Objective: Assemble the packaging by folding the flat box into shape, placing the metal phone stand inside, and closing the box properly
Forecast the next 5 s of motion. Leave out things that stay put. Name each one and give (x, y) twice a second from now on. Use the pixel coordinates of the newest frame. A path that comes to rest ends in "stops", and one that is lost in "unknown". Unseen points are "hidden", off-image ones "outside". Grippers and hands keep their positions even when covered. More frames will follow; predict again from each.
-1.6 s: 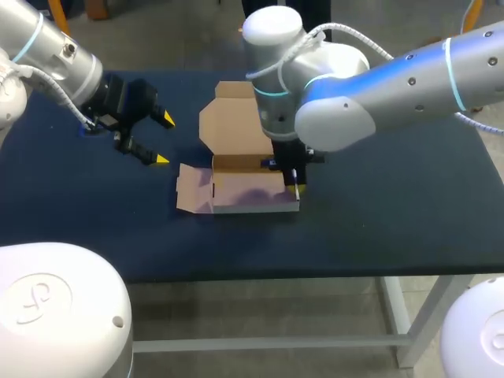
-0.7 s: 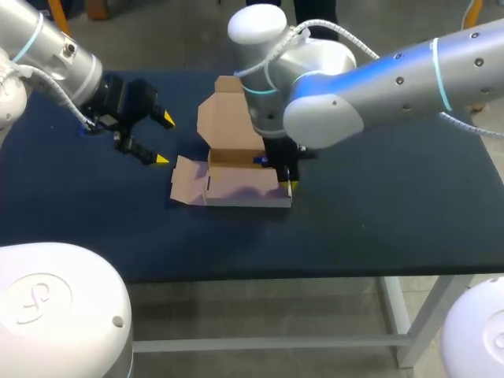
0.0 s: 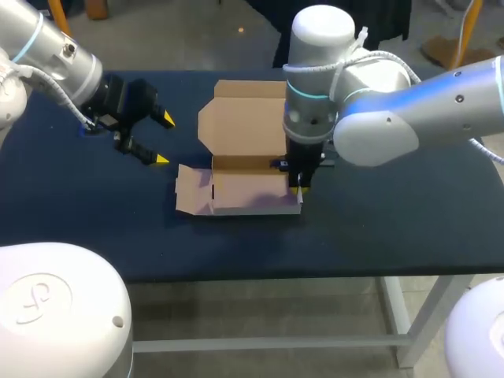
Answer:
robot's left gripper: (164, 141) (164, 141) (164, 141) (164, 141) (158, 148) (156, 163) (157, 162) (160, 172) (170, 183) (177, 190) (184, 188)

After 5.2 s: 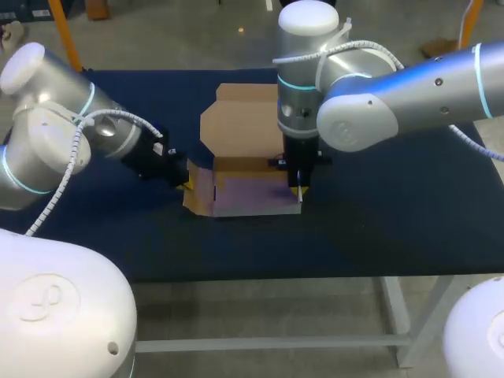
robot's left gripper: (187, 184) (201, 173) (209, 172) (185, 167) (162, 177) (162, 184) (165, 190) (178, 191) (189, 184) (198, 181) (199, 180)

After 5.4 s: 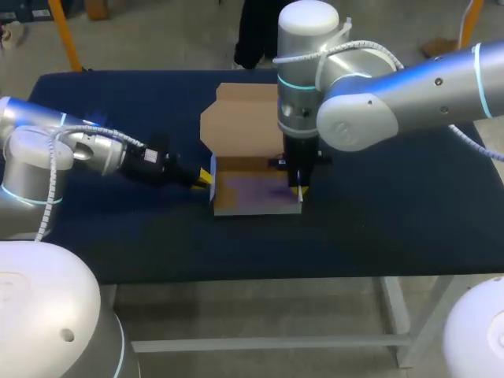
robot's left gripper: (203, 182) (209, 180) (214, 180) (213, 182) (216, 184) stops

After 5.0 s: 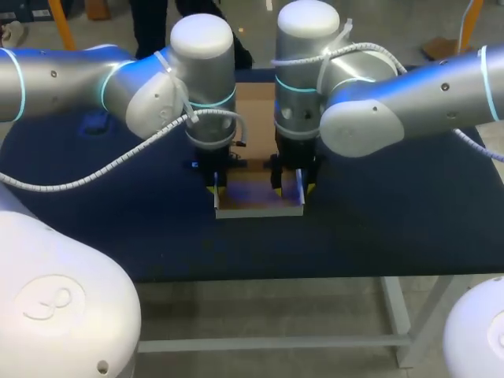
robot's left gripper: (216, 187) (216, 187) (216, 186) (214, 186) (212, 189) (210, 189) (209, 188) (210, 187) (210, 187) (214, 183) (206, 177)
robot's right gripper: (296, 188) (298, 183) (316, 176) (324, 178) (346, 186) (370, 190) (376, 195) (374, 195) (373, 194) (373, 194) (376, 191)

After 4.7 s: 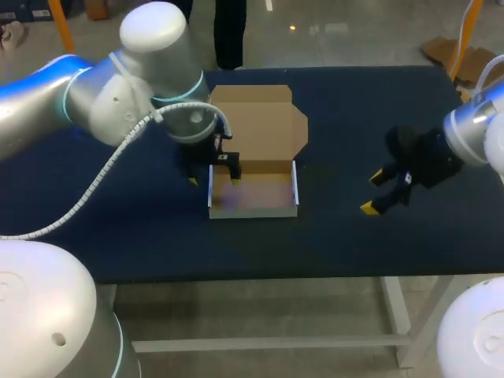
robot's left gripper: (215, 179) (195, 178) (161, 184) (133, 188) (113, 183) (102, 182) (102, 182) (98, 183) (92, 188) (88, 188) (89, 185)
robot's right gripper: (374, 193) (378, 189) (382, 183) (393, 173) (410, 170) (426, 171) stops

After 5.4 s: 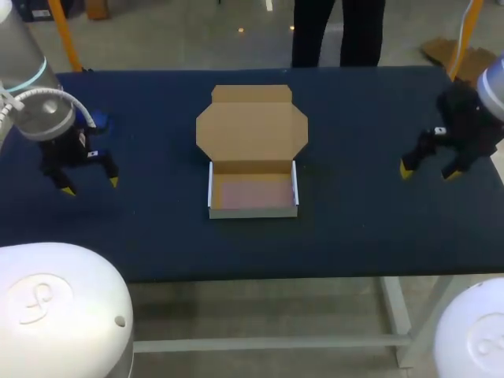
robot's left gripper: (91, 184) (91, 182) (83, 178) (83, 174) (87, 169) (86, 162) (88, 157) (89, 149) (91, 142) (93, 138) (94, 132)

